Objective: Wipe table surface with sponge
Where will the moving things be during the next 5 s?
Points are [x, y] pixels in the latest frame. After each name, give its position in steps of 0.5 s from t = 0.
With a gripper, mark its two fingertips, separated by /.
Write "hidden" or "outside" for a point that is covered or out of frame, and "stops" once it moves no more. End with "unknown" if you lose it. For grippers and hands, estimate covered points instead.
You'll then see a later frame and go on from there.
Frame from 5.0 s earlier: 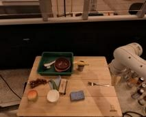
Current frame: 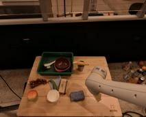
blue sponge: [77, 96] [77, 96] [77, 96] [77, 96] [77, 96] [77, 96] [77, 96] [78, 98] [78, 99] [79, 100] [79, 101]
robot's right gripper: [98, 100]/[87, 86] [97, 101]/[86, 87] [96, 101]/[84, 88] [95, 101]/[82, 88] [91, 102]/[81, 88] [87, 104]/[79, 89] [84, 105]/[78, 89] [82, 105]/[77, 90] [82, 104]/[78, 92] [83, 102]/[80, 95] [83, 101]/[82, 99]

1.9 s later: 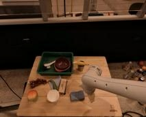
blue sponge: [77, 96] [77, 96] [77, 96] [78, 97] [78, 98] [79, 100] [79, 101] [82, 100] [81, 99] [79, 102] [78, 104]
robot's right gripper: [92, 102]/[81, 88] [88, 104]/[79, 89] [84, 105]/[78, 89] [82, 105]/[77, 90] [81, 105]/[77, 91] [83, 103]/[80, 94] [82, 101]/[82, 99] [85, 98]/[85, 97] [85, 97]/[85, 96] [80, 101]/[79, 100] [86, 102]/[86, 101]

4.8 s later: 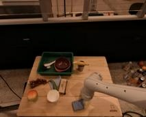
blue sponge: [79, 105] [77, 102] [76, 99] [76, 97] [78, 97] [80, 97] [77, 102] [78, 104] [85, 101] [78, 97] [74, 102]
robot's right gripper: [82, 103]/[81, 102] [90, 99]/[89, 98] [83, 95]/[83, 94] [76, 101]/[76, 100] [84, 104]/[84, 103] [86, 96]/[85, 95] [77, 97]/[77, 96] [80, 104]/[79, 103] [88, 99]/[87, 98] [81, 95]/[81, 94] [76, 99]/[75, 98]

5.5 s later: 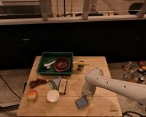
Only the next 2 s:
blue sponge: [83, 102] [81, 99] [79, 97] stops
robot's right gripper: [85, 99]/[84, 99] [86, 96]/[85, 95] [82, 95]/[81, 94] stops

